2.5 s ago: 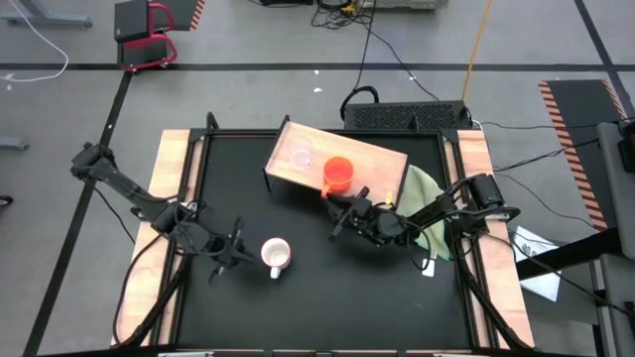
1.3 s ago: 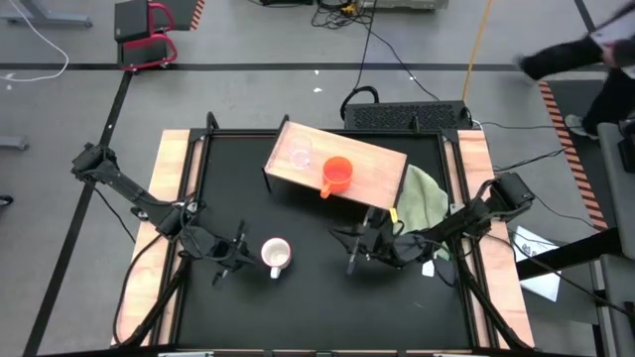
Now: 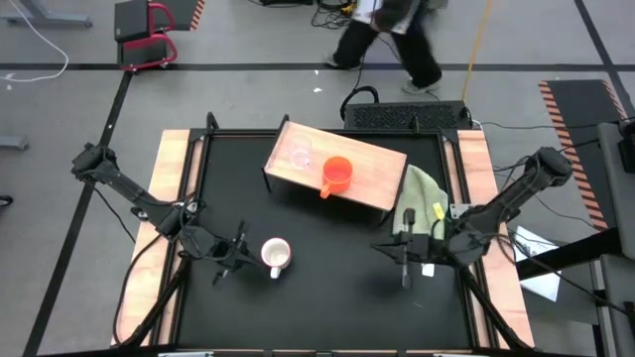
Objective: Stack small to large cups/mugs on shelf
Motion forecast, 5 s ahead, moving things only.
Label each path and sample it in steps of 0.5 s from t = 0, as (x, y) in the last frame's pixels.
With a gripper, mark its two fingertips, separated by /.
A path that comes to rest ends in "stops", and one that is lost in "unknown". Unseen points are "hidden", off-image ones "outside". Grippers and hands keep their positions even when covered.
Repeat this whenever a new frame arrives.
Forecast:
right gripper: (370, 247)/(370, 244) (394, 243)/(394, 240) (412, 242)/(412, 239) (421, 231)/(421, 228) (418, 238)/(418, 235) (404, 236)/(403, 233) (414, 219)/(413, 216) (428, 222)/(427, 219) (425, 224)/(424, 221) (415, 225)/(414, 222) (405, 226)/(404, 223)

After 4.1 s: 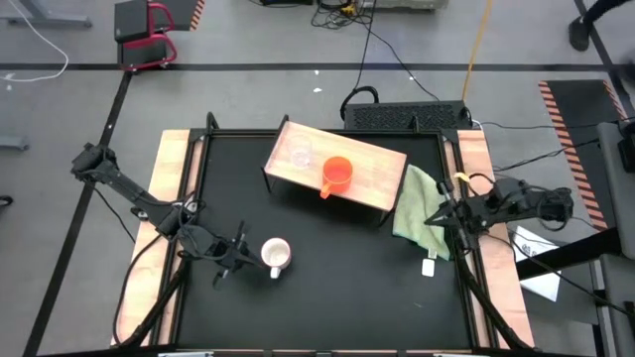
left gripper: (262, 266)/(263, 263) (262, 266)/(263, 263) (262, 265)/(263, 262) (257, 256)/(258, 253) (252, 245)/(253, 242) (249, 242)/(250, 239) (247, 238)/(247, 235) (245, 236)/(245, 233) (245, 234)/(245, 231) (243, 236)/(245, 226) (250, 234)/(252, 220)
right gripper: (424, 224)/(423, 221) (413, 225)/(412, 222) (403, 227)/(402, 224) (401, 231)/(400, 228) stops

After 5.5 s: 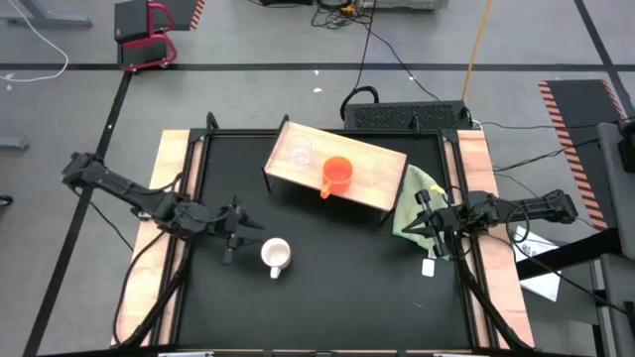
left gripper: (261, 241)/(265, 228) (269, 245)/(273, 233) (272, 247)/(276, 235) (275, 248)/(279, 236) (277, 249)/(281, 237) (275, 245)/(278, 236) stops

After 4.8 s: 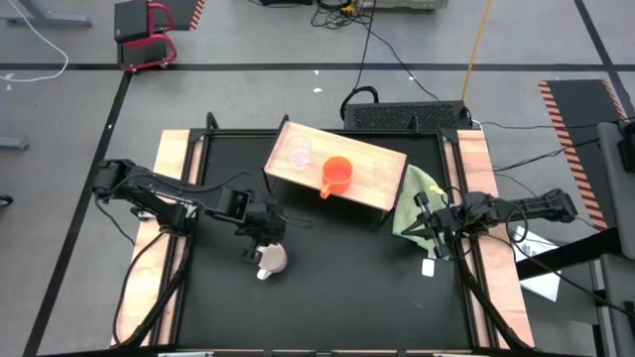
white patterned mug: (271, 259) (265, 247) (273, 250) (276, 249) (276, 245) (280, 235) (291, 227) (310, 219) (330, 201) (347, 171) (363, 151)
left gripper: (276, 246)/(278, 242) (268, 234)/(270, 230) (270, 234)/(272, 230) (268, 234)/(270, 230) (266, 230)/(267, 226) (267, 220)/(268, 216) (277, 212)/(278, 209) (297, 203)/(298, 199) (320, 182)/(321, 178) (339, 150)/(341, 146) (355, 130)/(357, 126)

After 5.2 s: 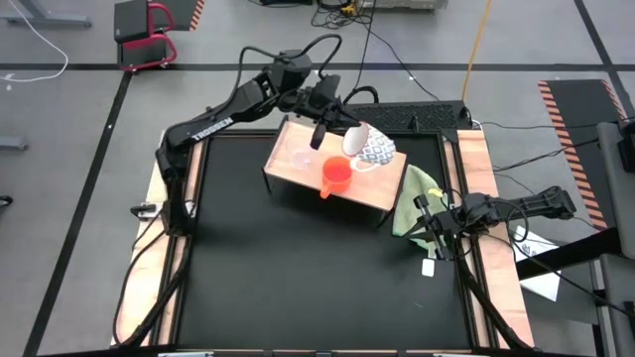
white patterned mug: (369, 146) (377, 130) (364, 148) (351, 176) (344, 190) (343, 191) (345, 183) (346, 175) (347, 173) (348, 173) (348, 180)
orange plastic mug: (337, 176) (337, 176) (334, 175) (320, 170) (315, 169) stops
left gripper: (360, 126)/(362, 122) (368, 111)/(370, 107) (360, 130)/(362, 126) (352, 159)/(354, 155) (349, 174)/(351, 170) (348, 175)/(350, 171) (349, 168)/(351, 164) (350, 160)/(352, 156) (351, 158)/(353, 154) (352, 158)/(354, 154) (352, 165)/(354, 162)

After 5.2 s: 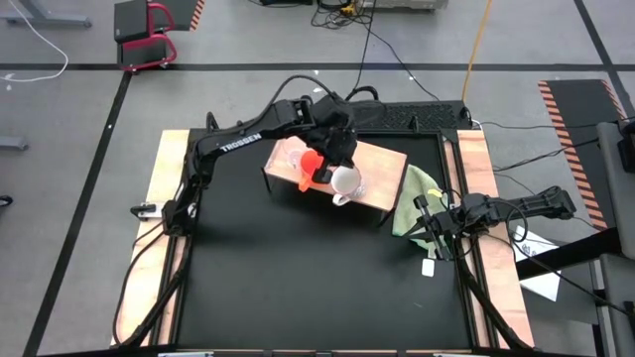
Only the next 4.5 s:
white patterned mug: (347, 183) (339, 209) (328, 236) (325, 249) (328, 253) stops
left gripper: (352, 169)/(354, 165) (346, 197)/(348, 193) (336, 225)/(338, 222) (334, 239)/(336, 236) (337, 243)/(339, 240) (338, 243)/(340, 240) (336, 246)/(338, 243) stops

